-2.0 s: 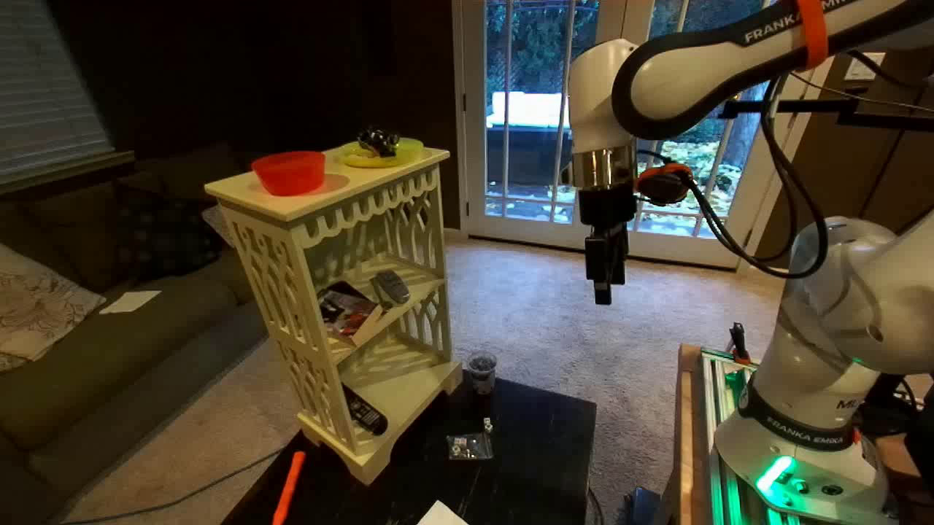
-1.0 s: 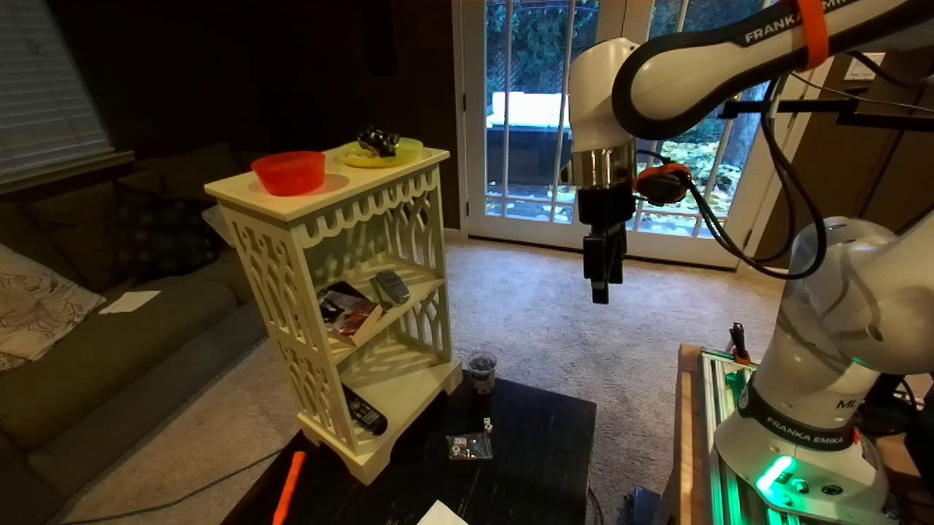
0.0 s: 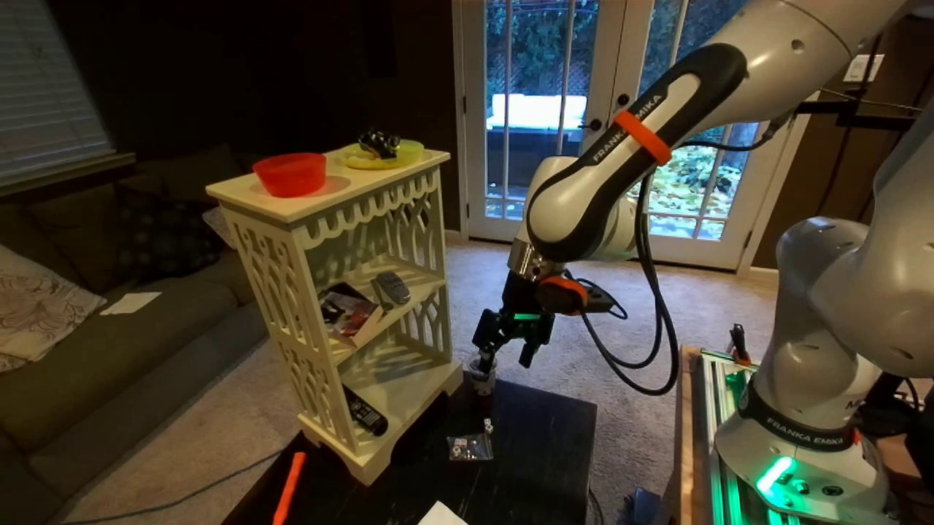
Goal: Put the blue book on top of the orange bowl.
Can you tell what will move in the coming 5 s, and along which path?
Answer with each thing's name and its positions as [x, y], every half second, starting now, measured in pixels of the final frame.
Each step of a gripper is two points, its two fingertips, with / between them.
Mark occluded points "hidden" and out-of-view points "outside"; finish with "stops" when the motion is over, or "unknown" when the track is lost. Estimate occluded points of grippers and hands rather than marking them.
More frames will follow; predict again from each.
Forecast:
gripper: [522, 362]/[485, 367] [513, 354]/[473, 352] [480, 333]/[440, 314] [453, 288]/[417, 261] [455, 306]/[417, 282] [439, 302]/[402, 274] [444, 302]/[409, 271] [473, 291]/[440, 265] [496, 335]/[465, 310] [494, 335]/[464, 309] [466, 294]/[447, 266]

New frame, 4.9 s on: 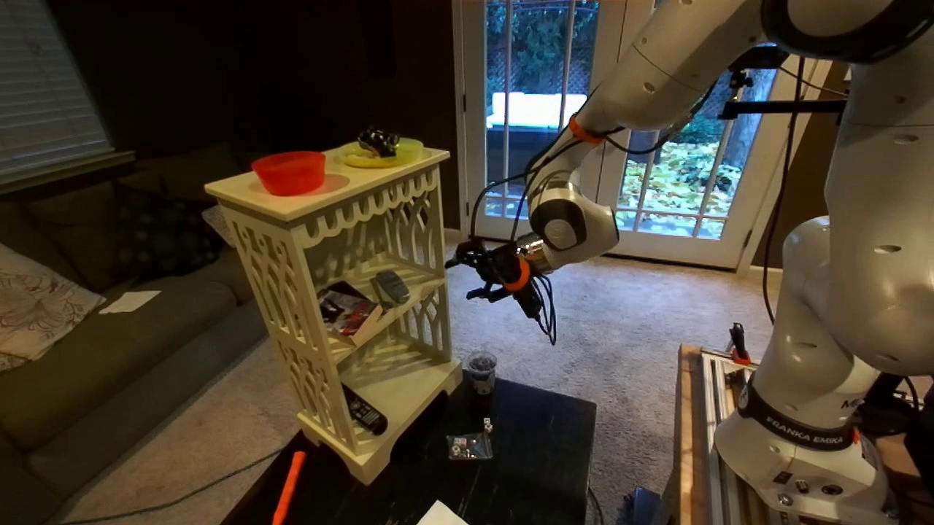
gripper: [468, 297]/[448, 269] [463, 294]/[448, 265] [462, 300]/[446, 271] [464, 297]/[449, 268] [483, 271]/[473, 241] [484, 293]/[474, 262] [474, 304]/[463, 272] [464, 318]/[452, 286] [478, 300]/[467, 269] [497, 288]/[486, 258] [502, 290]/[492, 259]

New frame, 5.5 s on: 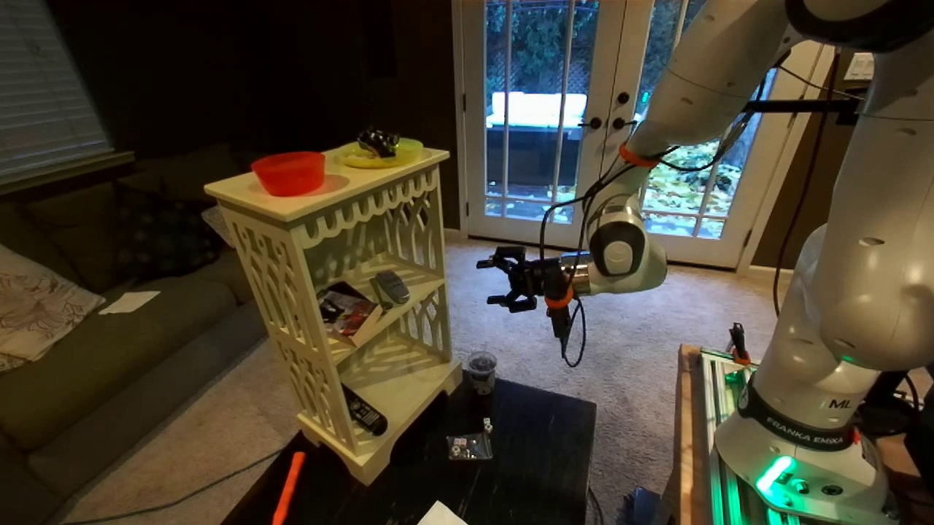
gripper: [488, 301]/[478, 269] [464, 321]/[455, 284] [456, 324]/[446, 288] [454, 326]/[444, 290] [454, 326]/[444, 290] [467, 303]/[459, 267] [486, 289]/[479, 254] [462, 321]/[451, 282] [451, 333]/[440, 292] [415, 330]/[401, 290] [398, 329]/[378, 294]

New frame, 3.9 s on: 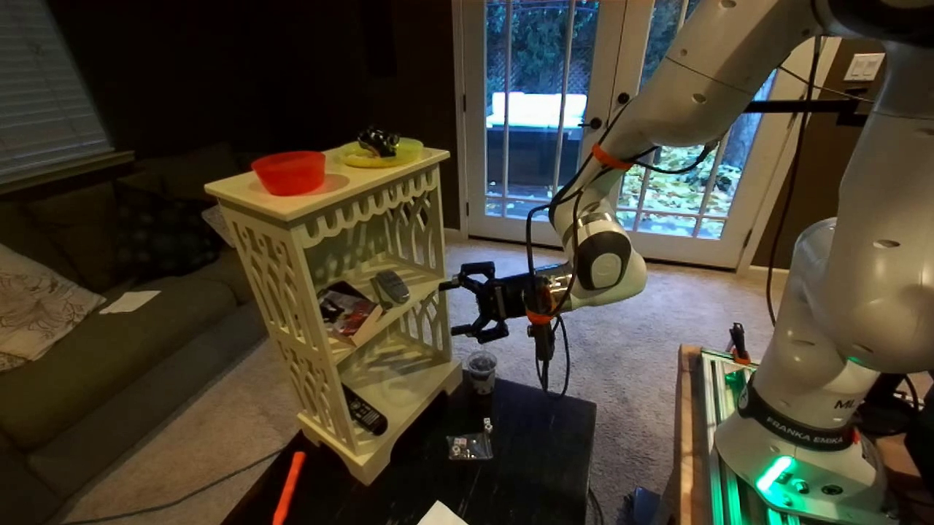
dark blue paperback book: [347, 312] [347, 312] [347, 312] [347, 312] [347, 312] [347, 312] [347, 312] [346, 312] [343, 311] [347, 300] [369, 290]
gripper: [452, 333]/[440, 292] [421, 331]/[408, 291] [398, 330]/[378, 295] [402, 322]/[384, 289] [399, 317]/[378, 287] [384, 318]/[363, 290] [381, 320]/[360, 292] [375, 320]/[356, 296] [366, 322]/[358, 311] [369, 304]/[363, 293] [396, 299]/[392, 286]

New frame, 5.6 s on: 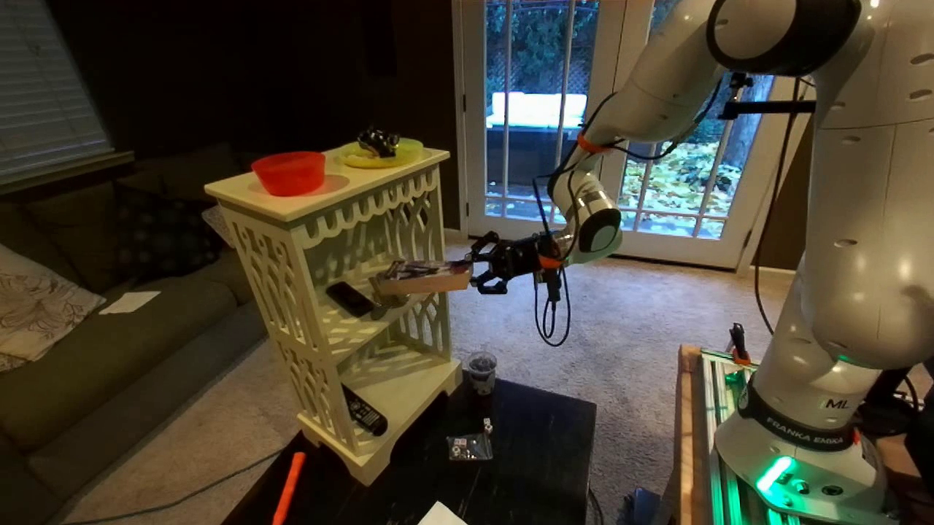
dark blue paperback book: [423, 276] [429, 224] [394, 161] [358, 130] [322, 110] [319, 103] [302, 109] [290, 146] [294, 133] [303, 95] [300, 119]
gripper: [458, 283]/[455, 269] [463, 235]/[461, 220] [436, 173]/[433, 155] [405, 123]/[400, 102] [368, 122]/[363, 98] [370, 123]/[366, 100] [351, 115]/[347, 91] [335, 166]/[328, 146] [338, 143]/[332, 123] [340, 102]/[336, 81] [334, 128]/[329, 107]

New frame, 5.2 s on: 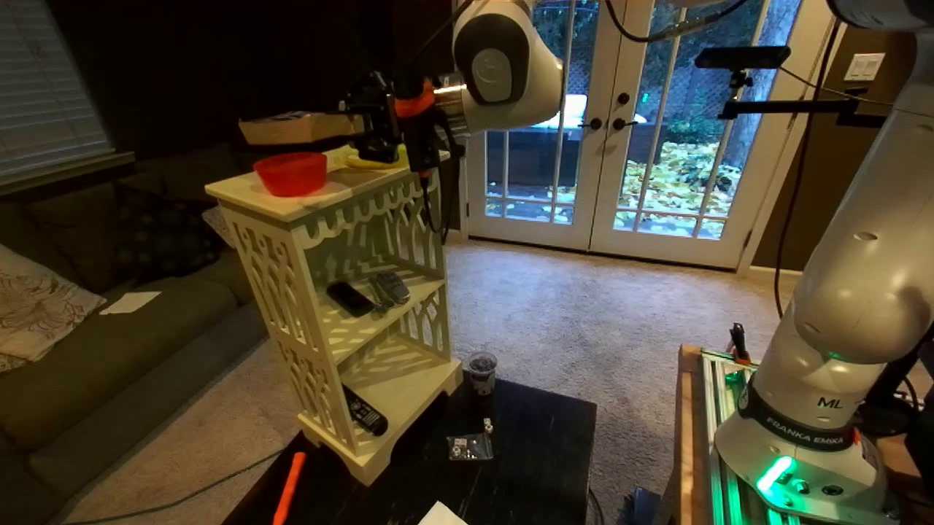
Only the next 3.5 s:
dark blue paperback book: [299, 128] [291, 135] [284, 137] [281, 148] stops
gripper: [335, 137]/[330, 118] [327, 145]/[322, 126] [320, 145]/[314, 126] [316, 159]/[309, 140] [328, 153]/[322, 135] [325, 153]/[319, 135] [322, 155]/[316, 137] [331, 169]/[317, 127]

